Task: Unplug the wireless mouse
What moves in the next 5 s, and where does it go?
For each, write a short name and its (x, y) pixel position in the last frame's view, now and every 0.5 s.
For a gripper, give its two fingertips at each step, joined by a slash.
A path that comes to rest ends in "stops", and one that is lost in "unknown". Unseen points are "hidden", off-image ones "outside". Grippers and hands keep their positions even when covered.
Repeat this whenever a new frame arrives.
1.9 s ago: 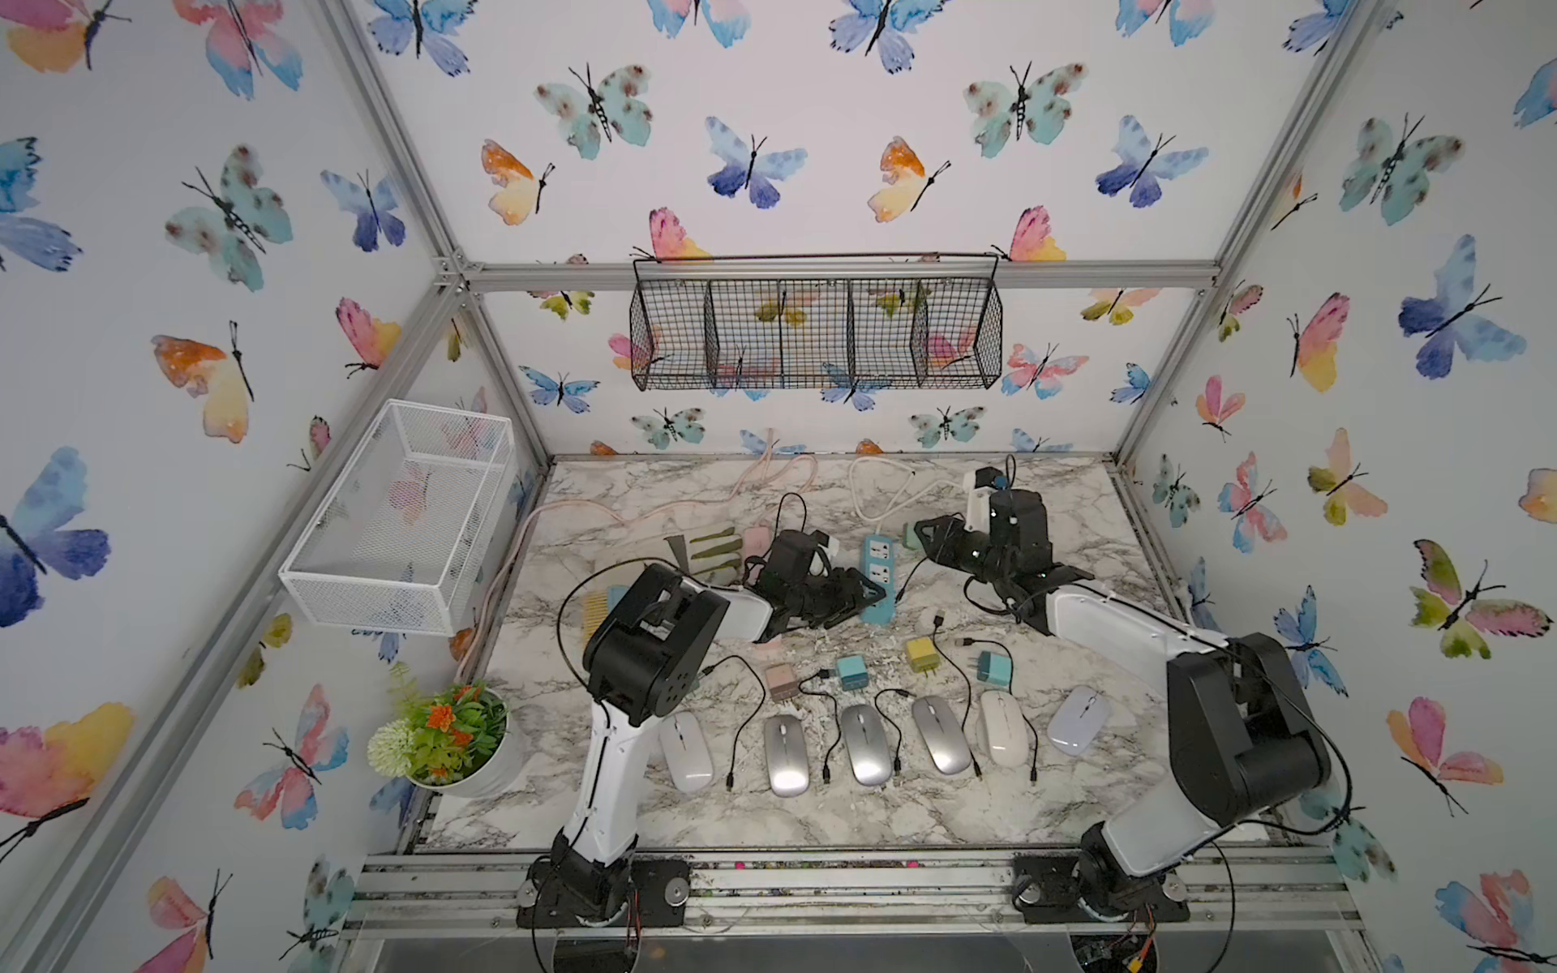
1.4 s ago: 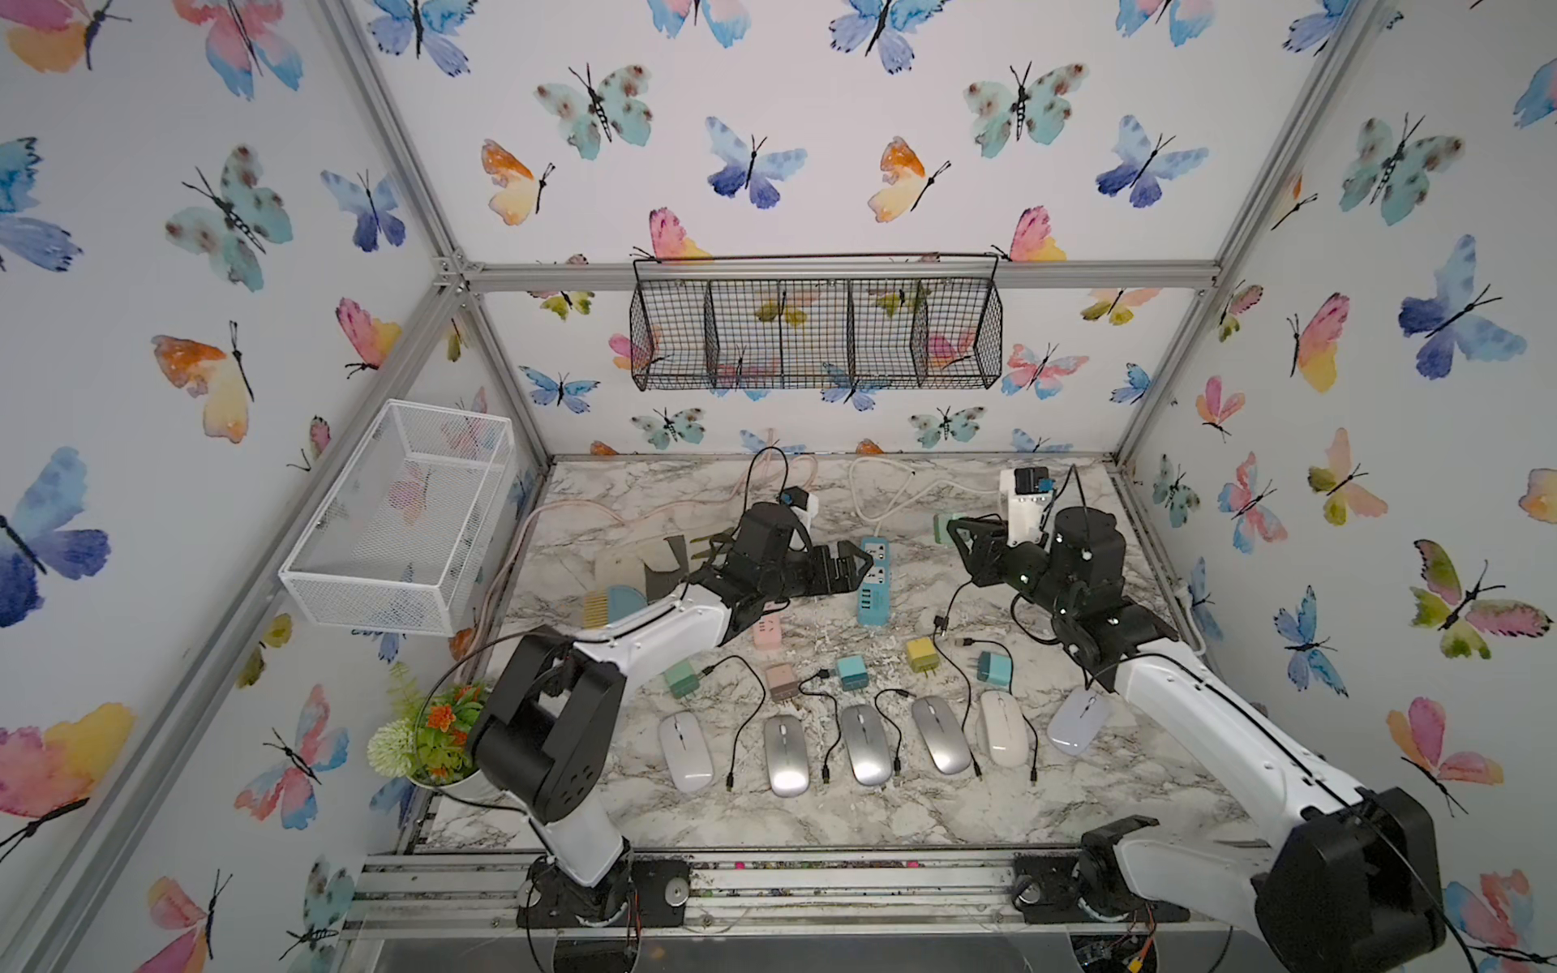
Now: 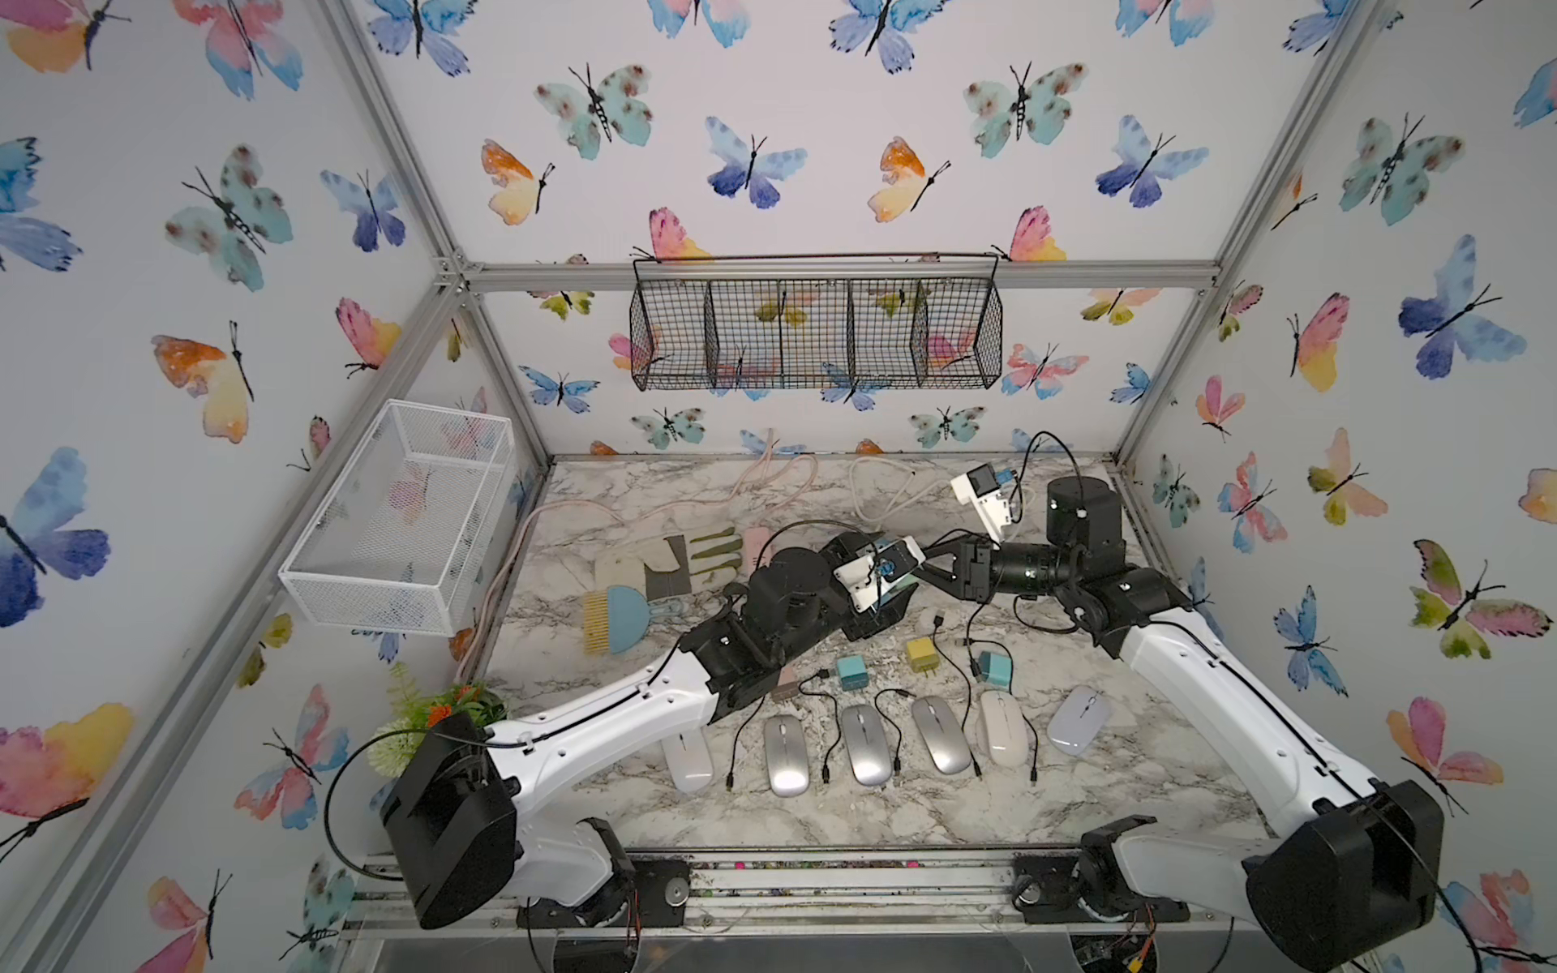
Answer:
black USB cable: (968, 611) (968, 608) (961, 579) (922, 547) (933, 569) (944, 591) (948, 589) (980, 569) (1043, 606) (1097, 658) (1085, 691)
robot's left gripper: (883, 536)/(915, 584) (898, 550)/(915, 579) (870, 547)/(888, 574) (846, 536)/(867, 561) (860, 553)/(877, 582) (864, 557)/(880, 586) (869, 563)/(883, 593) (866, 577)/(879, 607) (844, 596)/(861, 623) stops
robot's right gripper: (905, 565)/(909, 562) (903, 567)/(907, 563) (915, 567)/(934, 560) (1006, 507)/(1038, 506) (918, 550)/(928, 531) (909, 563)/(912, 557) (916, 556)/(917, 555) (960, 520)/(962, 519) (1046, 554)/(1049, 554) (1131, 596)/(1134, 596) (1120, 654)/(1132, 651)

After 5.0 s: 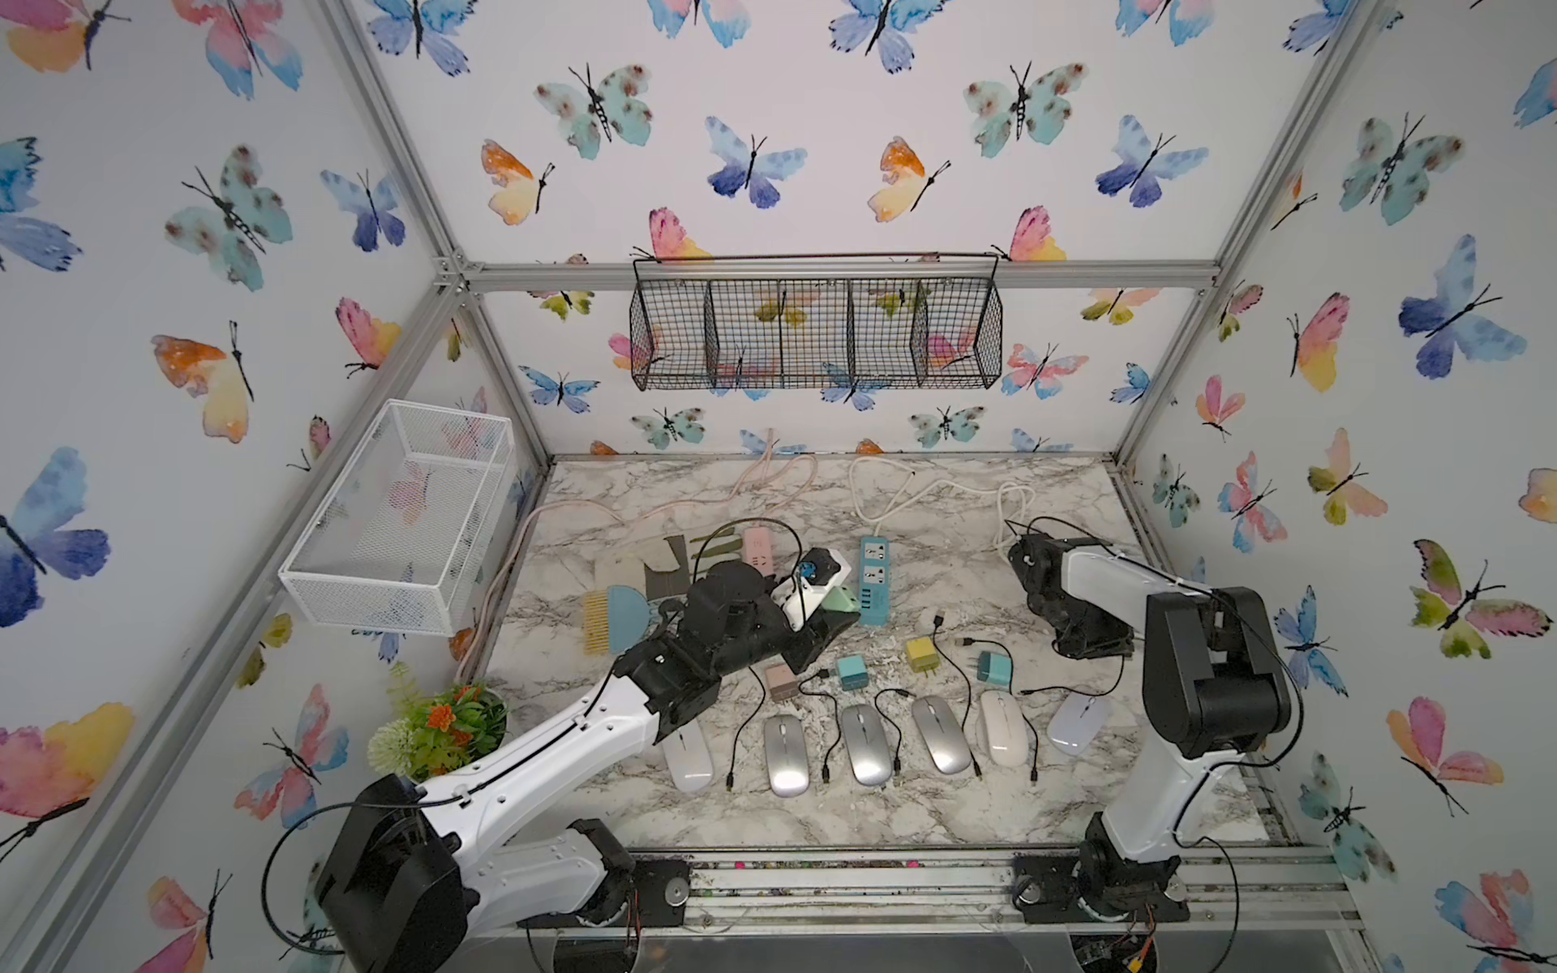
green USB charger: (839, 598) (864, 591) (873, 606) (856, 608) (859, 608) (864, 606) (896, 583) (1013, 587) (1053, 621) (1053, 649) (1056, 652)
robot's left gripper: (837, 590)/(856, 614) (866, 583)/(883, 606) (874, 594)/(887, 622) (854, 589)/(867, 619) (851, 591)/(865, 621) (846, 588)/(860, 617) (819, 555)/(864, 616) (709, 549)/(767, 575) (686, 564)/(744, 574) (677, 572)/(737, 579) (625, 584)/(688, 582)
robot's right gripper: (1120, 654)/(1132, 651) (1077, 602)/(1122, 610) (944, 563)/(967, 561) (864, 588)/(875, 581) (840, 598)/(848, 594) (839, 611)/(845, 609) (852, 594)/(859, 592) (1022, 568)/(1033, 576) (1044, 627)/(1057, 637) (1041, 636)/(1067, 660) (1060, 576)/(1110, 607)

